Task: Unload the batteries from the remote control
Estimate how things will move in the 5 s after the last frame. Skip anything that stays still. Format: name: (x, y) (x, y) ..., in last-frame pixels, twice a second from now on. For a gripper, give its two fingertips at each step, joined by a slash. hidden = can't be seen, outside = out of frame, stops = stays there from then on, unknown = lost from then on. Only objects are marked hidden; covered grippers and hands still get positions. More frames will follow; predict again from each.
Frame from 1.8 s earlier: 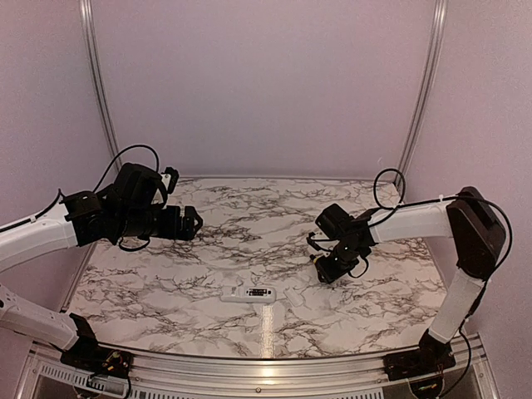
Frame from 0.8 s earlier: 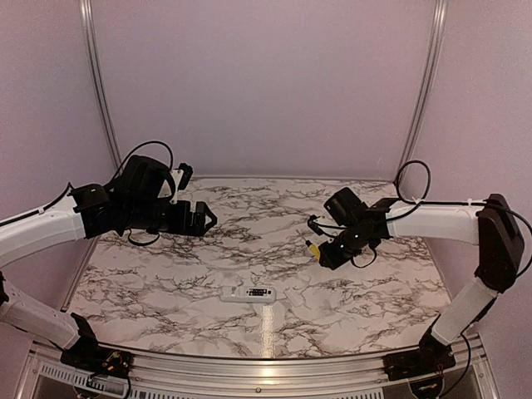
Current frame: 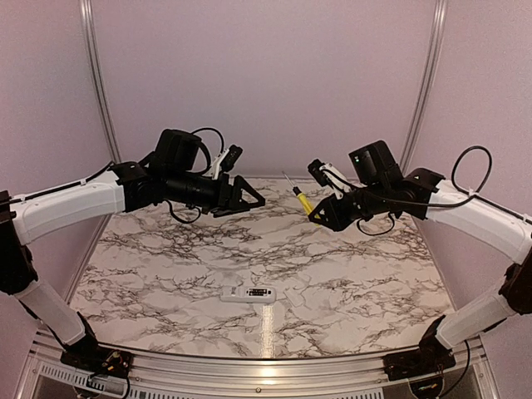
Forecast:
yellow-handled screwdriver: (301, 197) (291, 199) (293, 199) (293, 199) (294, 200) (294, 201) (293, 204) (288, 203) (278, 178) (271, 152) (272, 143)
robot's left gripper: (249, 207)/(263, 202) (268, 204)/(279, 195) (276, 199)/(283, 190) (281, 194)/(287, 185) (284, 195)/(288, 188) (286, 196)/(289, 190) (287, 197)/(290, 193) (286, 200)/(287, 198) (271, 175)/(271, 172) (260, 142)/(260, 139) (263, 139)/(263, 136)
robot's right gripper: (310, 218)/(313, 216) (301, 220)/(304, 217) (303, 220)/(306, 217) (304, 218)/(307, 215) (304, 220)/(307, 217) (305, 221)/(308, 218) (304, 223)/(307, 219) (298, 227)/(312, 216) (296, 180)/(319, 184) (300, 141)/(305, 164) (291, 129)/(291, 151)

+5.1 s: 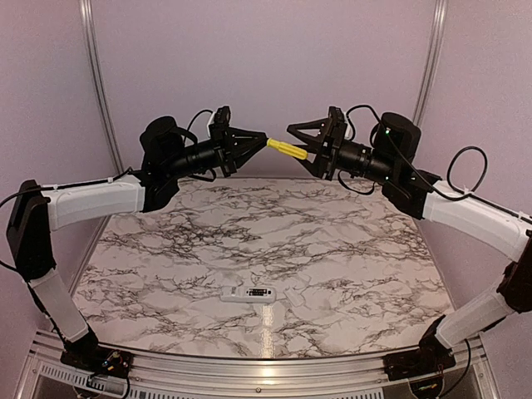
yellow-handled screwdriver: (274, 143) (276, 142) (276, 141) (277, 142) (277, 142) (278, 142) (285, 149) (294, 165) (306, 198) (321, 219) (325, 225)
robot's left gripper: (265, 140)/(264, 137) (267, 138)/(267, 136) (267, 138)/(267, 135) (268, 139)/(268, 136) (269, 139)/(269, 137) (269, 143)/(268, 132) (248, 161)/(257, 140) (201, 169)/(225, 166) (205, 233)/(222, 256) (216, 266)/(219, 296) (223, 279)/(222, 306)
robot's right gripper: (289, 128)/(289, 147) (287, 133)/(286, 148) (285, 136)/(285, 149) (284, 136)/(284, 148) (282, 140)/(283, 148) (282, 141)/(282, 146) (290, 154)/(291, 158) (297, 159)/(299, 162) (310, 198)/(314, 200) (324, 220)/(328, 221) (328, 225)/(332, 226)

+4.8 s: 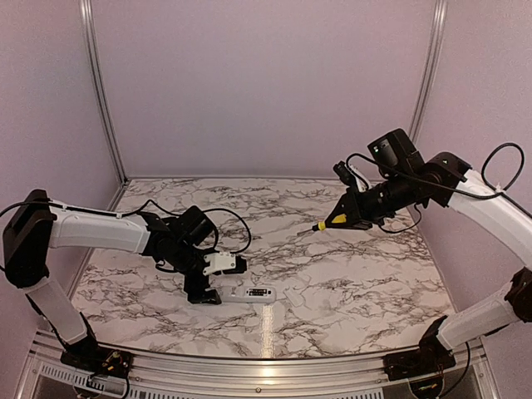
yellow-handled screwdriver: (324, 224) (327, 228) (328, 232) (330, 237) (326, 256) (315, 277) (313, 265) (315, 260) (314, 260) (313, 262) (310, 268)
white remote control: (248, 294) (248, 294) (250, 295) (259, 301) (264, 305) stops
small black battery: (258, 294) (258, 294) (260, 295) (268, 300) (274, 303) stops
robot's left gripper: (219, 274)/(219, 303) (229, 284)/(227, 306) (234, 290)/(232, 304) (240, 295)/(240, 310) (245, 303)/(247, 317) (246, 296)/(251, 325) (235, 258)/(250, 291) (225, 244)/(244, 276) (231, 280)/(237, 314) (241, 290)/(246, 321) (246, 295)/(251, 322)
robot's right gripper: (327, 224)/(330, 224) (329, 227)/(333, 228) (330, 230)/(334, 231) (334, 236)/(337, 236) (332, 251)/(335, 252) (315, 278)/(319, 277) (315, 265)/(319, 264) (317, 258)/(321, 257) (316, 259)/(320, 259) (315, 261)/(319, 260) (311, 267)/(315, 266)

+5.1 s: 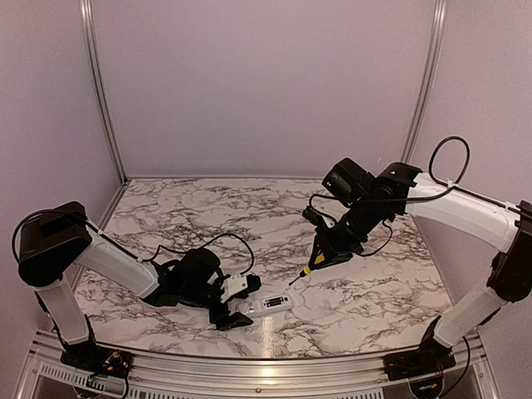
yellow-handled screwdriver: (309, 268) (309, 269) (310, 271) (310, 273) (304, 281) (300, 280) stops
robot's left gripper: (247, 297)/(251, 322) (253, 300)/(255, 315) (253, 299)/(256, 314) (251, 296)/(256, 311) stops
robot's right gripper: (310, 267)/(315, 267) (310, 268)/(314, 267) (312, 269)/(316, 268) (312, 272)/(316, 272) (305, 279)/(310, 279) (301, 278)/(305, 278) (299, 278)/(303, 278) stops

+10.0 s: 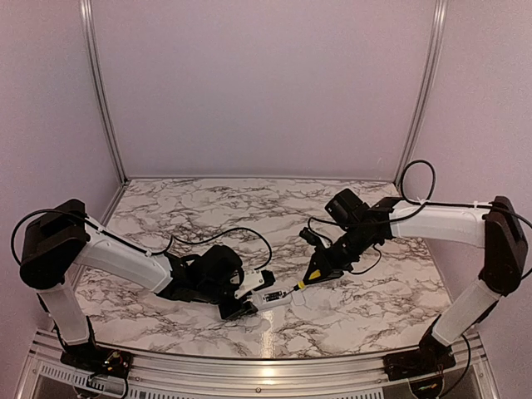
small black battery: (274, 298) (274, 298) (274, 298) (274, 298) (274, 298) (275, 298) (275, 298) (276, 298) (279, 299) (280, 302) (281, 307)

